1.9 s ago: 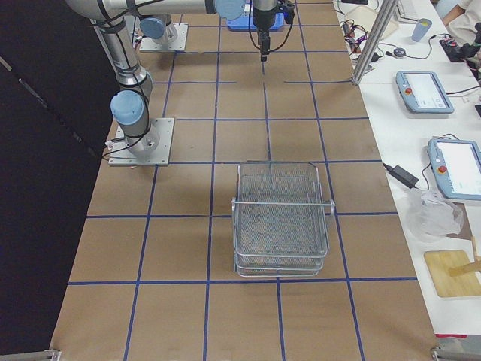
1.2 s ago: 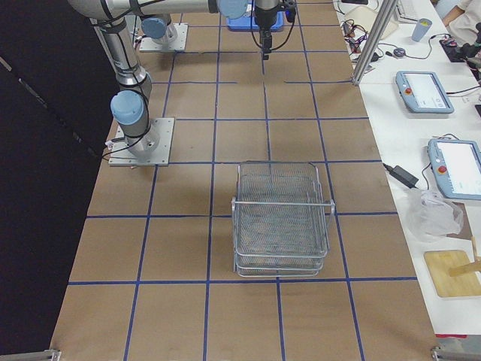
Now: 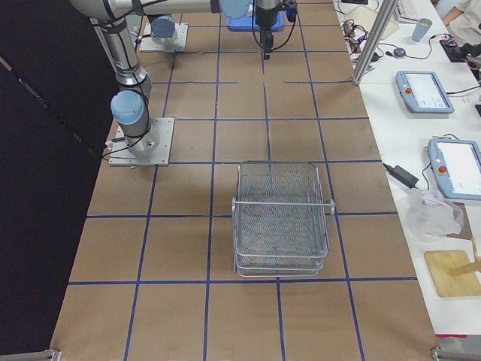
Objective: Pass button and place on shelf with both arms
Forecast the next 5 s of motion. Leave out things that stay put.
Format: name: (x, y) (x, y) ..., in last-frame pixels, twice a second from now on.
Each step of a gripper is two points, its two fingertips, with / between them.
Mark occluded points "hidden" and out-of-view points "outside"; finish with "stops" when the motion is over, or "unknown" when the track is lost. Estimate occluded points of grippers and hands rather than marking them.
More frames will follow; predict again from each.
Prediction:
robot's left gripper: outside outside outside (253, 5)/(266, 7) (251, 9)/(265, 10) (249, 12)/(262, 14) (248, 14)/(261, 16) (248, 15)/(262, 17) (252, 18)/(261, 18) (257, 16)/(262, 16) (264, 16)/(269, 16)

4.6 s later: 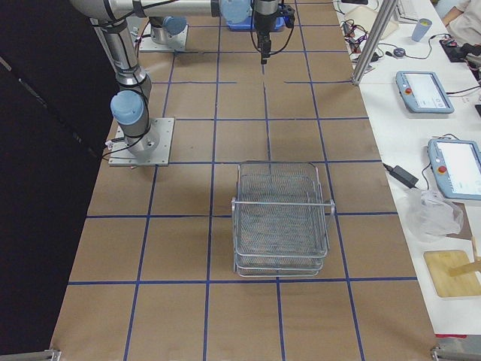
robot's left gripper: (257, 16)/(262, 16) (264, 17)/(270, 17) (266, 24)/(272, 23) (263, 28)/(269, 28) (261, 24)/(267, 23) (257, 21)/(265, 20) (254, 21)/(261, 20) (254, 19)/(261, 18) stops
robot's right gripper: (260, 48)/(263, 63) (261, 48)/(264, 63) (260, 40)/(263, 56) (257, 23)/(261, 42) (255, 13)/(260, 35) (253, 6)/(254, 30) (253, 6)/(253, 29) (252, 1)/(253, 24) (252, 2)/(253, 22) (253, 3)/(253, 20) (253, 1)/(253, 18)

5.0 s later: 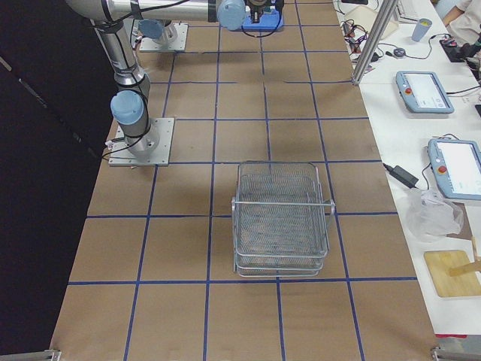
red push button: hidden hidden hidden hidden hidden hidden hidden hidden hidden (272, 167) (275, 176)
robot's left gripper: (254, 16)/(262, 15) (254, 15)/(262, 14) (254, 15)/(262, 14) (254, 15)/(262, 14) (251, 12)/(267, 11) (256, 6)/(276, 2) (261, 2)/outside outside outside outside outside
robot's right gripper: (253, 2)/(253, 18) (253, 1)/(253, 16) (253, 4)/(253, 13) (253, 4)/(253, 13) (253, 3)/(253, 13) (255, 8)/(255, 18) (257, 38)/(259, 47) (258, 84)/(261, 92) (263, 125)/(268, 132) (264, 159)/(270, 168) (266, 170)/(274, 181)

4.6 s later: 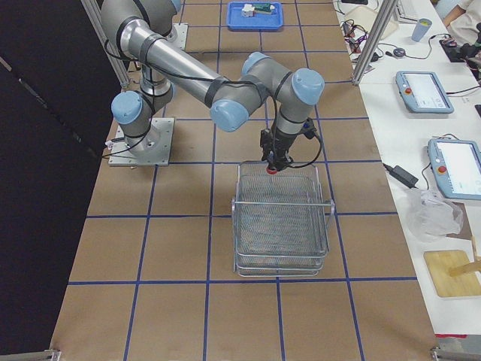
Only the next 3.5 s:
red push button: (272, 167) (275, 178) (278, 188) (280, 196) stops
robot's right gripper: (264, 161)/(270, 170) (266, 169)/(275, 182) (265, 162)/(279, 181) (273, 125)/(289, 142) (269, 64)/(282, 78) (261, 31)/(268, 46) (260, 38)/(264, 51) (259, 40)/(262, 53)

